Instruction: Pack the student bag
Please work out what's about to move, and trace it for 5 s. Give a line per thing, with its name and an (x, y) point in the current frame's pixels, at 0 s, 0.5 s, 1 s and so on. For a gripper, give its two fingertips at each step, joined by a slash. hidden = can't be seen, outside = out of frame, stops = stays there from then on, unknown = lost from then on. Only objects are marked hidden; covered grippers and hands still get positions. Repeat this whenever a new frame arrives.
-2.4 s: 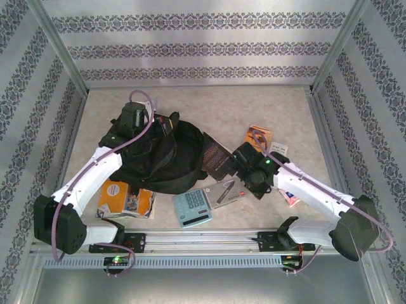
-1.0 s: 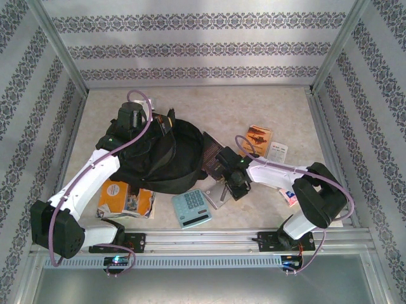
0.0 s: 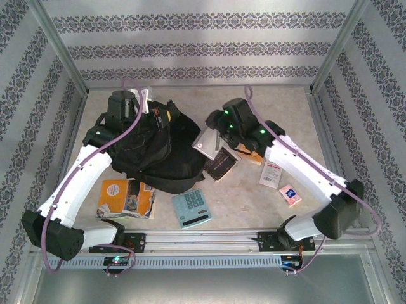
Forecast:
black backpack: (154, 148) (160, 144) (158, 140) (155, 137) (159, 144) stops
grey notebook: (214, 143) (189, 148) hidden hidden hidden hidden hidden hidden hidden hidden hidden
light blue calculator: (192, 208) (192, 208) (192, 208) (192, 208) (192, 208) (192, 208) (192, 208) (201, 202) (211, 195) (216, 190) (217, 189)
robot's left gripper: (168, 115)/(169, 115) (171, 105)/(172, 105) (171, 99)/(171, 98) (160, 94)/(160, 93) (156, 105)/(156, 104) (159, 114)/(159, 114) (158, 118)/(159, 118) stops
robot's right gripper: (211, 122)/(224, 134) (183, 131)/(197, 141) (169, 124)/(183, 138) (149, 120)/(164, 134) (170, 125)/(185, 131) (182, 190)/(197, 181) (176, 223)/(187, 202) (191, 220)/(199, 198) (207, 195)/(219, 176) (226, 178)/(244, 180) (230, 188)/(241, 199)

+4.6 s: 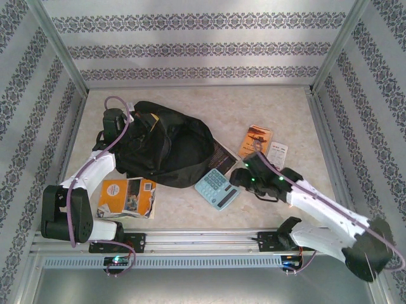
black backpack: (157, 144) (157, 144) (157, 144) (157, 144) (157, 144) (157, 144) (157, 143) (154, 142) (151, 140) stops
light blue calculator: (218, 189) (217, 189) (218, 184) (221, 178) (221, 178) (221, 178) (218, 177) (205, 164) (191, 151) (171, 141) (152, 138)
robot's left gripper: (157, 118)/(157, 118) (156, 119)/(156, 119) (156, 119)/(156, 119) (156, 120)/(156, 120) (157, 120)/(157, 120) (157, 120)/(157, 120) (157, 120)/(157, 120) (155, 110)/(155, 109) (154, 104)/(154, 104) (156, 102)/(156, 102) (157, 100)/(157, 100)
robot's right gripper: (233, 179)/(249, 185) (228, 190)/(239, 200) (230, 187)/(233, 190) (232, 175)/(241, 182) (234, 180)/(242, 186) (232, 180)/(236, 184) (231, 181)/(232, 182) (243, 164)/(244, 165) (214, 147)/(215, 148) (176, 140)/(178, 141) (140, 131)/(151, 140)

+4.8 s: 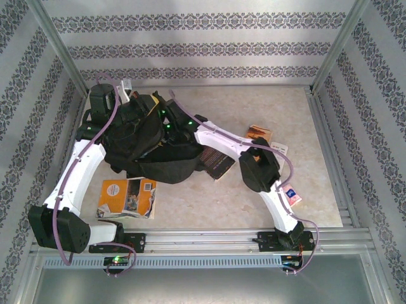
black backpack: (149, 139) (152, 142) (155, 144) (158, 147) (158, 147) (157, 147) (152, 145) (147, 143) stops
orange Huckleberry Finn paperback: (256, 144) (256, 144) (256, 144) (256, 144) (254, 144) (242, 142) (231, 147) (224, 152) (225, 151) (226, 150) (224, 136)
dark brown paperback: (213, 157) (213, 157) (213, 157) (213, 157) (213, 157) (209, 158) (202, 161) (196, 164) stops
robot's left gripper: (157, 101)/(157, 101) (155, 100)/(156, 99) (161, 111)/(161, 111) (170, 120)/(170, 120) (171, 120)/(171, 120) (171, 120)/(171, 120) (171, 121)/(171, 121) (171, 122)/(171, 121) (173, 123)/(173, 123) (171, 126)/(173, 124) (162, 115)/(179, 112)
robot's right gripper: (147, 135)/(154, 140) (148, 132)/(161, 139) (215, 129)/(230, 134) (252, 131)/(269, 138) (253, 136)/(267, 143) (247, 134)/(251, 135) (236, 139)/(238, 139) (226, 143)/(231, 147) (219, 145)/(224, 147) (226, 147)/(228, 147) (228, 131)/(229, 132)

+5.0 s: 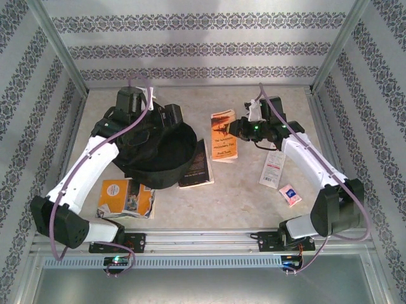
orange Huckleberry Finn paperback: (224, 136) (208, 138) (204, 137) (200, 129) (190, 114) (198, 119) (212, 129) (225, 139) (223, 142) stops
robot's left gripper: (162, 116)/(180, 112) (185, 132)/(198, 127) (199, 125)/(201, 123) (194, 119)/(195, 117) (178, 104)/(178, 101) (174, 107)/(174, 104) (176, 115)/(187, 111) (176, 156)/(189, 161) (170, 157)/(182, 163) (174, 164)/(179, 167) (172, 151)/(172, 152)
robot's right gripper: (228, 131)/(229, 131) (211, 131)/(212, 132) (208, 131)/(209, 132) (215, 131)/(225, 141) (202, 124)/(204, 137) (197, 114)/(197, 118) (228, 121)/(229, 124) (233, 139)/(235, 142) (232, 143)/(233, 145) stops

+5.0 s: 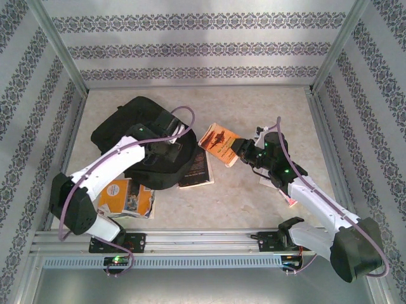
black backpack: (146, 143) (146, 143) (146, 143) (146, 143) (145, 142) (148, 142) (152, 142) (154, 143) (153, 144) (148, 142) (148, 140)
orange Huckleberry Finn paperback: (221, 144) (219, 146) (219, 146) (218, 146) (214, 138) (215, 140) (216, 145) (214, 147) (199, 140) (189, 136) (187, 136)
robot's left gripper: (172, 152)/(172, 152) (166, 158)/(181, 164) (145, 128)/(165, 134) (140, 135)/(155, 139) (147, 131)/(148, 131) (144, 115)/(144, 115) (148, 117)/(148, 117) (148, 115)/(148, 115) (150, 122)/(156, 121) (148, 124)/(166, 123) (149, 117)/(170, 118)
robot's right gripper: (230, 144)/(232, 146) (228, 146)/(230, 148) (227, 144)/(229, 146) (226, 145)/(228, 147) (226, 139)/(228, 141) (220, 132)/(223, 134) (222, 136)/(224, 138) (225, 150)/(227, 152) (207, 139)/(209, 141) (197, 132)/(198, 134) (189, 134)/(190, 136)

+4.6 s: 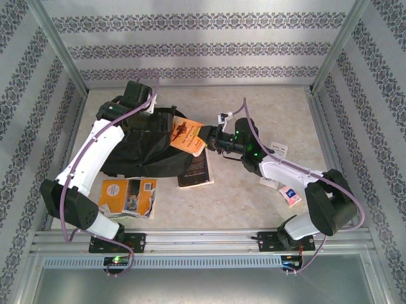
black backpack: (147, 142) (148, 140) (150, 138) (155, 136) (175, 137) (194, 138) (193, 134) (186, 130) (180, 129) (174, 122) (173, 122)
orange Huckleberry Finn paperback: (187, 136) (187, 136) (188, 136) (188, 136) (190, 132) (192, 128) (189, 123) (177, 119) (173, 123) (173, 128) hidden
robot's left gripper: (150, 125)/(169, 125) (151, 116)/(171, 116) (165, 116)/(166, 117) (149, 86)/(151, 86) (175, 80)/(177, 81) (197, 97)/(198, 97) (199, 97)/(200, 97) (199, 97)/(200, 97) (193, 91)/(194, 91) (170, 81)/(171, 81) (173, 107)/(189, 105)
robot's right gripper: (194, 133)/(195, 135) (188, 135)/(189, 137) (190, 138)/(192, 140) (193, 130)/(195, 132) (175, 123)/(177, 125) (201, 127)/(203, 129) (198, 124)/(200, 127) (188, 119)/(190, 122) (170, 112)/(181, 122) (196, 111)/(209, 116) (210, 151)/(223, 155)

